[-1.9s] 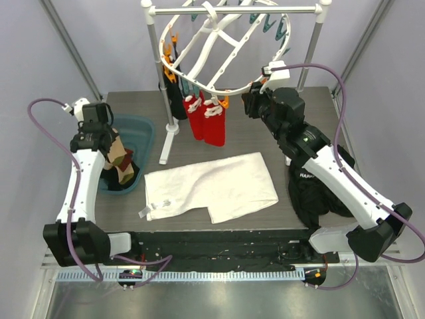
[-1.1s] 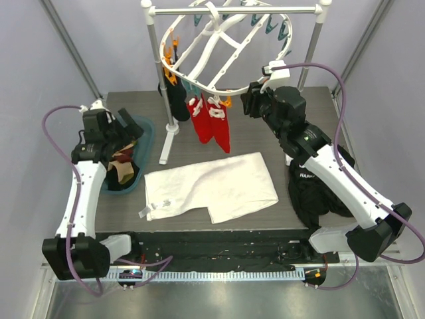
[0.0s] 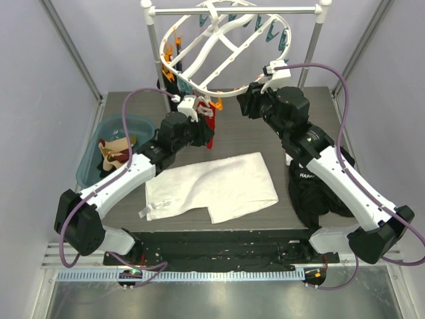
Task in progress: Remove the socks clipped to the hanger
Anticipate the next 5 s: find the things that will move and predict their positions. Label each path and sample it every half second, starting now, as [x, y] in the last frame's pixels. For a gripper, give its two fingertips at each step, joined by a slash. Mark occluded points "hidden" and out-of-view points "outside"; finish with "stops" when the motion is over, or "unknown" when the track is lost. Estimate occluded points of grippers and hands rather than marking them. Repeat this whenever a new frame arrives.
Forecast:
red Santa sock: [208, 123] [209, 125] [208, 123] [205, 121] [204, 128] [203, 133] [202, 138] [202, 140] stops
robot's left gripper: [206, 131]/[213, 132] [205, 130]/[216, 131] [202, 128]/[221, 130] [205, 124]/[206, 125] [207, 133]/[207, 133] [207, 144]/[207, 144] [206, 148]/[206, 148] stops
robot's right gripper: [239, 96]/[249, 94] [239, 96]/[249, 94] [239, 96]/[249, 94] [239, 96]/[249, 94] [240, 99]/[251, 97] [238, 103]/[250, 101] [197, 111]/[209, 108] [190, 106]/[202, 104] [192, 100]/[205, 99] [199, 100]/[212, 99] [204, 99]/[220, 98]

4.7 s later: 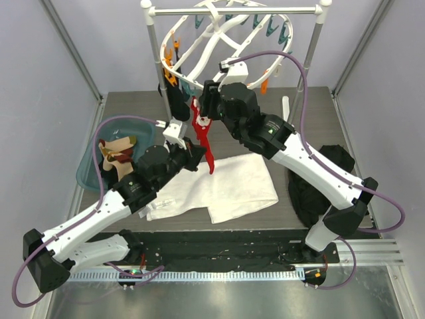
red Santa sock: [205, 140] [205, 141] [206, 142] [206, 145] [207, 151] [175, 147] [138, 148] [125, 158] [124, 155] stops
red Santa sock: [196, 118] [196, 118] [196, 117] [196, 116] [196, 115] [207, 117] [219, 118] [222, 112] [222, 114] stops
black sock: [180, 100] [180, 100] [180, 99] [180, 99] [179, 98] [183, 106] [189, 117] [195, 115] [194, 117] stops
navy patterned sock: [170, 85] [170, 85] [170, 85] [170, 84] [169, 84] [173, 94] [177, 107] [180, 107] [179, 109] stops
navy patterned sock: [175, 71] [175, 71] [175, 71] [175, 70] [175, 70] [173, 81] [171, 95] [172, 98] stops
robot's left gripper: [205, 148]/[205, 148] [206, 148]/[206, 148] [207, 148]/[207, 148] [208, 149]/[208, 149] [208, 149]/[208, 149] [185, 144]/[185, 144] [130, 140]/[130, 140] [112, 153]/[132, 141] [144, 137]/[168, 131] [199, 132]/[223, 136] [209, 125]/[228, 128]
robot's right gripper: [202, 98]/[217, 97] [206, 99]/[222, 99] [204, 97]/[220, 98] [203, 98]/[217, 99] [211, 96]/[212, 96] [219, 99]/[223, 99] [242, 90]/[250, 92] [246, 89]/[255, 91] stops

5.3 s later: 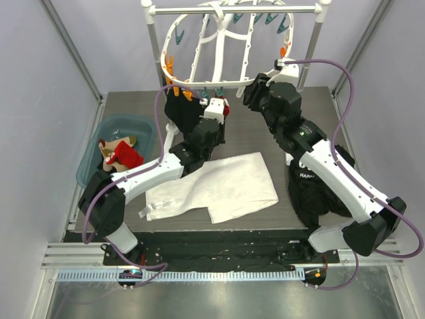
red Santa sock: [224, 117] [224, 120] [225, 124] [224, 125] [223, 126] [222, 126] [222, 126] [217, 132] [186, 140] [142, 142] [136, 147]
black sock: [192, 118] [191, 119] [190, 119] [190, 120] [190, 120] [191, 120] [191, 119] [191, 119] [195, 121] [202, 124] [206, 124]
navy patterned sock: [178, 112] [178, 112] [177, 112] [177, 112] [177, 112] [177, 112] [177, 112] [177, 112] [179, 115] [184, 120] [188, 121]
navy patterned sock: [171, 101] [170, 101] [170, 101] [169, 101] [169, 101] [169, 101] [169, 101] [169, 101] [171, 104] [175, 110] [178, 114]
robot's left gripper: [217, 123]/[222, 124] [222, 124]/[222, 124] [222, 130]/[222, 130] [223, 136]/[223, 136] [221, 136]/[221, 136] [221, 136]/[221, 136] [222, 137]/[222, 137] [218, 141]/[218, 141] [197, 137]/[197, 137] [125, 131]/[125, 130] [117, 151]/[123, 147]
robot's right gripper: [246, 88]/[256, 89] [249, 88]/[259, 90] [247, 92]/[264, 94] [247, 90]/[263, 90] [215, 90]/[232, 88] [212, 94]/[229, 92] [212, 95]/[224, 93] [218, 91]/[221, 91] [221, 93]/[226, 92] [230, 90]/[242, 90] [236, 89]/[248, 89]

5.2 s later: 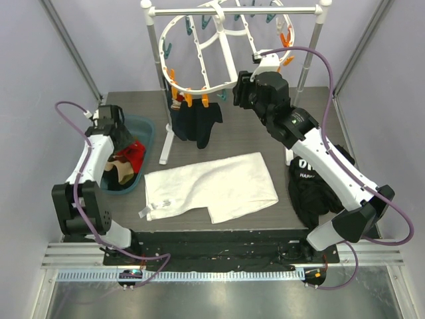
black sock: [208, 124] [209, 125] [209, 125] [209, 124] [209, 123] [207, 125] [202, 126] [202, 125] [205, 124] [206, 129] [206, 134]
robot's left gripper: [114, 154]/[128, 144] [137, 123]/[156, 118] [180, 126]/[197, 128] [192, 129]/[208, 131] [203, 129]/[209, 130] [210, 133]/[211, 133] [196, 134]/[204, 136] [181, 128]/[198, 131] [195, 126]/[204, 128] [208, 130]/[209, 130] [206, 137]/[206, 137]
robot's right gripper: [236, 89]/[248, 89] [236, 89]/[249, 88] [236, 89]/[249, 88] [236, 90]/[249, 89] [237, 89]/[249, 89] [237, 91]/[253, 90] [229, 95]/[246, 89] [224, 98]/[240, 91] [224, 100]/[240, 93] [217, 101]/[231, 92] [201, 100]/[214, 94]

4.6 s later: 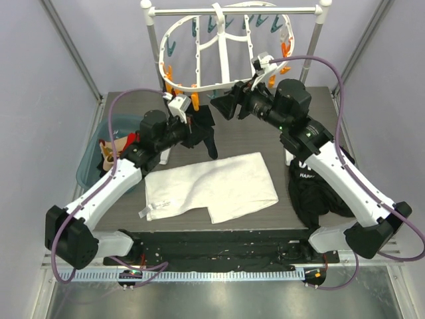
black sock: [207, 131] [206, 136] [205, 138] [205, 141] [204, 144] [201, 146] [160, 138] [133, 139] stops
navy patterned sock: [185, 120] [186, 119] [187, 119] [187, 119] [188, 118] [189, 119] [195, 122] [202, 123] [199, 126] [195, 122] [189, 120]
navy patterned sock: [172, 109] [173, 109] [173, 109] [173, 109] [173, 109] [174, 109] [178, 111] [184, 115] [181, 116] [177, 113] [174, 109]
robot's left gripper: [208, 132]/[208, 132] [206, 140]/[206, 140] [205, 143]/[205, 143] [205, 144]/[205, 145] [205, 144]/[205, 144] [204, 143]/[204, 143] [158, 131]/[158, 130] [119, 142]/[127, 137] [111, 141]/[131, 128] [144, 135]/[165, 129] [138, 136]/[161, 131]
robot's right gripper: [212, 100]/[225, 93] [196, 102]/[209, 96] [190, 106]/[203, 101] [188, 102]/[199, 98] [191, 99]/[196, 98] [195, 95]/[195, 95] [204, 96]/[206, 95] [219, 95]/[224, 95] [225, 94]/[235, 93] [213, 129]/[223, 123] [191, 138]/[208, 130]

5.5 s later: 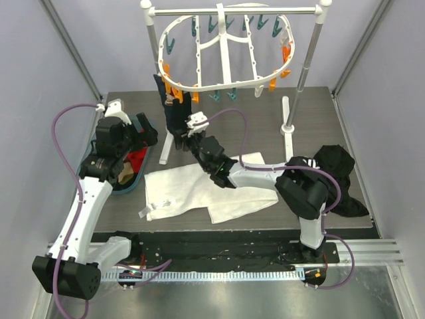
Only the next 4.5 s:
navy patterned sock: [182, 120] [186, 120] [193, 125] [197, 127] [201, 128] [201, 128] [200, 129] [204, 135] [184, 150] [155, 147]
navy patterned sock: [171, 106] [171, 107] [173, 109] [176, 111] [178, 112] [176, 109] [177, 110] [176, 111] [180, 112] [179, 114]
robot's left gripper: [133, 138]/[155, 131] [138, 134]/[160, 128] [158, 109]/[177, 106] [172, 99]/[187, 96] [180, 95]/[193, 93] [180, 95]/[192, 93] [187, 93]/[188, 93] [187, 93]/[188, 93] [192, 95]/[192, 95] [193, 94]/[194, 94]
robot's right gripper: [175, 129]/[187, 124] [187, 125]/[187, 125] [196, 127]/[196, 127] [203, 133]/[203, 133] [203, 133]/[203, 133] [204, 132]/[204, 132] [204, 132]/[204, 132] [208, 133]/[208, 133] [194, 141]/[194, 141] [156, 140]/[156, 140]

